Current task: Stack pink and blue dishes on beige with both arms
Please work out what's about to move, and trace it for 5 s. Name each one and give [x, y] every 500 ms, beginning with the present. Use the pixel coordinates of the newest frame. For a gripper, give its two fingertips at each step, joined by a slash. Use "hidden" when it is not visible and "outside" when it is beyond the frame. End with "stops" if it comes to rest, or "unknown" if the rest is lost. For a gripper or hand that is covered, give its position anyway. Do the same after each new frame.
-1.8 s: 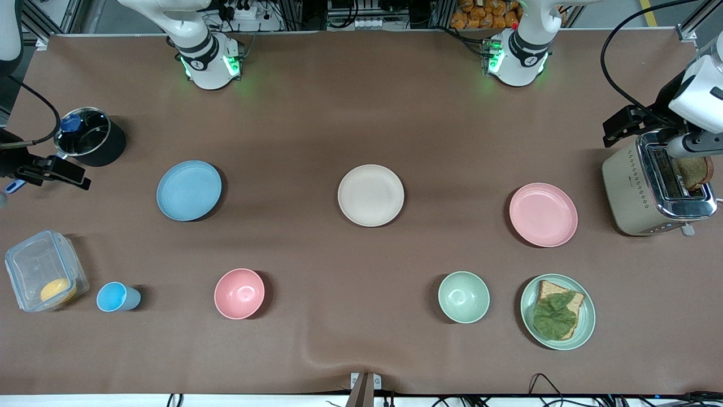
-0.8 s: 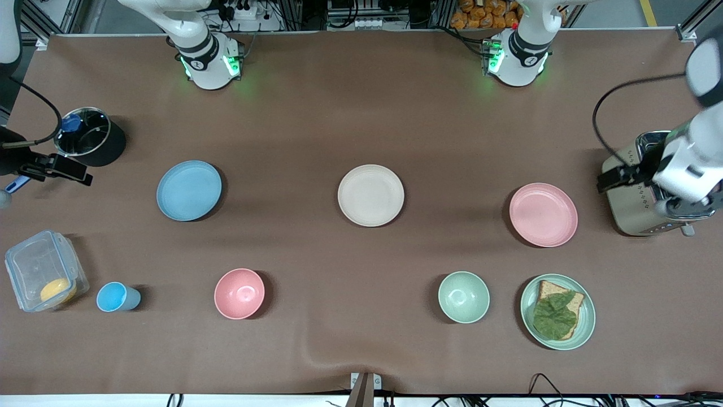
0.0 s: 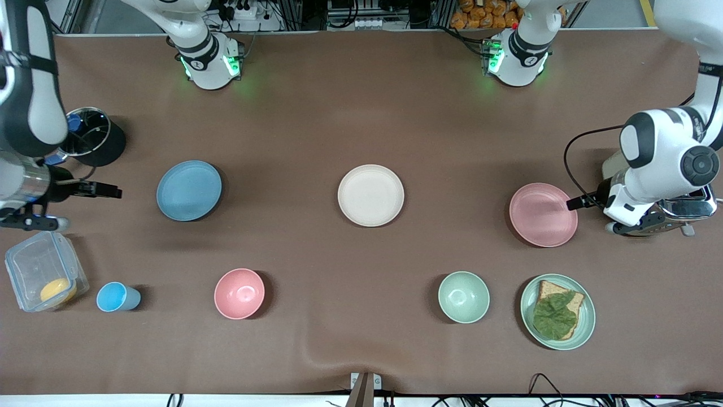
pink plate: [543, 215] [543, 215] [543, 215] [545, 214] [547, 214] [537, 213] [505, 204] [446, 201] [392, 200] [375, 196] [370, 194]
robot's left gripper: [570, 207]/[599, 199] [564, 209]/[591, 201] [563, 208]/[582, 203] [572, 206]/[579, 204] [570, 207]/[577, 205] [568, 209]/[570, 208] [551, 198]/[552, 198] [480, 194]/[482, 194] [419, 193]/[421, 193] [402, 190]/[403, 190] [398, 185]/[399, 185]
robot's right gripper: [86, 192]/[119, 194] [122, 198]/[151, 195] [142, 201]/[168, 196] [155, 199]/[177, 194] [167, 191]/[169, 191] [157, 190]/[157, 190] [151, 191]/[152, 191] [148, 192]/[148, 192] [146, 193]/[147, 193] [150, 193]/[150, 193] [165, 191]/[166, 191]

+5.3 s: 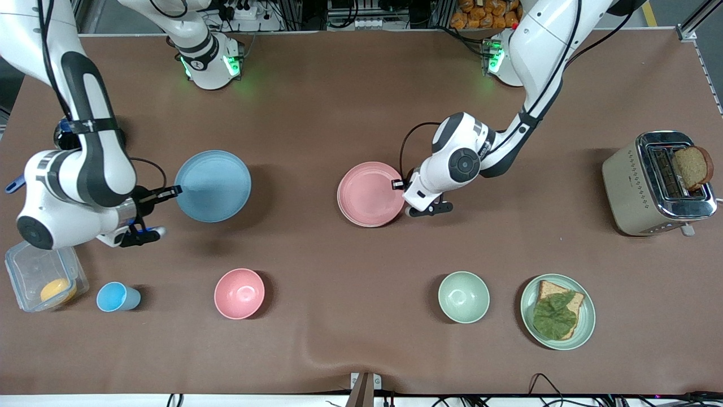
blue plate: [212, 185] [249, 184] [287, 184] [323, 184] [347, 187] [371, 190] stops
robot's left gripper: [401, 186]/[402, 186] [400, 187]/[402, 186] [408, 202]/[429, 198] [501, 201]/[535, 190] [537, 183]/[579, 171] [542, 176]/[586, 164] [560, 168]/[606, 157] [580, 163]/[626, 153] [590, 158]/[636, 151] [599, 153]/[647, 146] [598, 150]/[645, 143]
robot's right gripper: [179, 188]/[180, 188] [216, 184]/[217, 184] [247, 178]/[248, 178] [297, 178]/[298, 178] [333, 176]/[334, 176] [336, 181]/[341, 181] [315, 194]/[340, 195] [236, 206]/[264, 210] [148, 218]/[180, 218] [86, 189]/[126, 189] [50, 153]/[94, 154]

